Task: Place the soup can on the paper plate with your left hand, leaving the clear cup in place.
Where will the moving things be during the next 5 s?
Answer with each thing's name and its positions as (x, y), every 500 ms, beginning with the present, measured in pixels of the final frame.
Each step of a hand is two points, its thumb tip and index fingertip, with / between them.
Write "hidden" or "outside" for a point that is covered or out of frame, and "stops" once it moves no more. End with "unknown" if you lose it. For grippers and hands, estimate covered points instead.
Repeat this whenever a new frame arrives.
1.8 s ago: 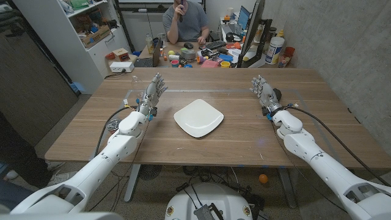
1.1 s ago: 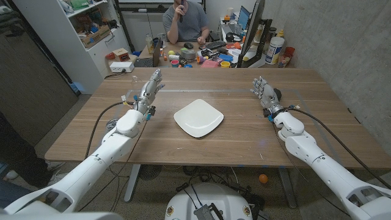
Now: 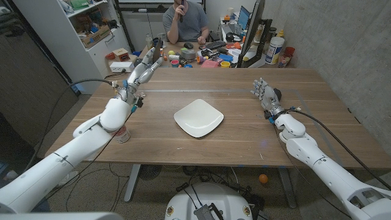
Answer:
left robot hand: (162, 59)/(154, 48) (162, 57)/(156, 40) (162, 59)/(155, 39) (153, 63)/(144, 42) (139, 69)/(129, 48) (125, 77)/(114, 55) (117, 88)/(108, 64) (114, 101)/(109, 75) (113, 112)/(112, 84) (112, 121)/(116, 93) (113, 127)/(121, 100)

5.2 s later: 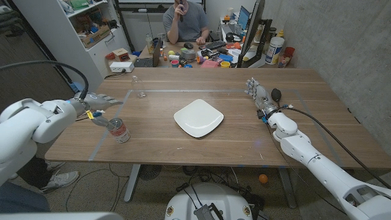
red and white soup can: (119, 131) (119, 131) (119, 131) (117, 131) (116, 132) (115, 131) (115, 130) (119, 129) (124, 128) (127, 124) (126, 116)
left robot hand: (114, 128)/(123, 103) (116, 133)/(126, 108) (116, 139)/(129, 115) (113, 143)/(127, 119) (111, 142)/(124, 118) (111, 141)/(121, 117) (112, 140)/(120, 116) (116, 138)/(121, 115) (122, 135)/(125, 114) (123, 131)/(125, 111) (120, 122)/(122, 103)
right robot hand: (245, 92)/(248, 80) (246, 92)/(249, 81) (247, 92)/(250, 81) (249, 93)/(252, 82) (250, 93)/(254, 82) (252, 92)/(255, 81) stops

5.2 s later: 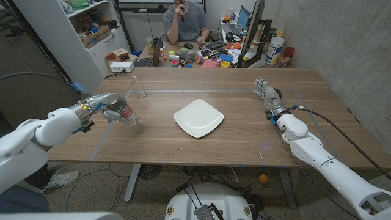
red and white soup can: (125, 112) (126, 104) (131, 96) (139, 88) (148, 84) (162, 82) (177, 85) (188, 88) (193, 92) (193, 96) (192, 99)
left robot hand: (119, 118)/(121, 98) (121, 108)/(122, 89) (126, 100)/(128, 81) (134, 93)/(136, 73) (144, 88)/(147, 69) (157, 85)/(163, 68) (172, 86)/(179, 71) (182, 89)/(190, 74) (187, 93)/(196, 78) (187, 96)/(197, 82) (186, 100)/(196, 86)

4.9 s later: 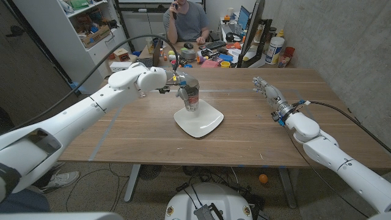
red and white soup can: (191, 98) (193, 102) (196, 106) (195, 107) (195, 108) (195, 109) (195, 116) (193, 117) (198, 115) stops
left robot hand: (186, 99)/(195, 85) (188, 103)/(197, 89) (191, 107)/(200, 94) (190, 108)/(200, 95) (190, 108)/(200, 96) (191, 109)/(200, 97) (212, 112)/(200, 101) (209, 111)/(197, 92) (207, 107)/(198, 89) (207, 101)/(198, 84) (208, 94)/(199, 76)

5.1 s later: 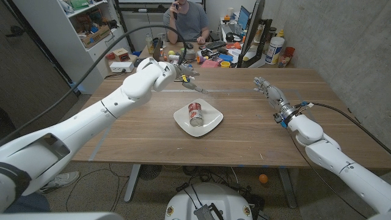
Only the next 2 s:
left robot hand: (208, 93)/(199, 74) (207, 85)/(199, 64) (206, 77)/(197, 54) (205, 68)/(195, 46) (203, 61)/(194, 40)
right robot hand: (254, 89)/(255, 78) (255, 90)/(255, 79) (254, 92)/(255, 81) (254, 96)/(255, 84) (254, 101)/(255, 90)

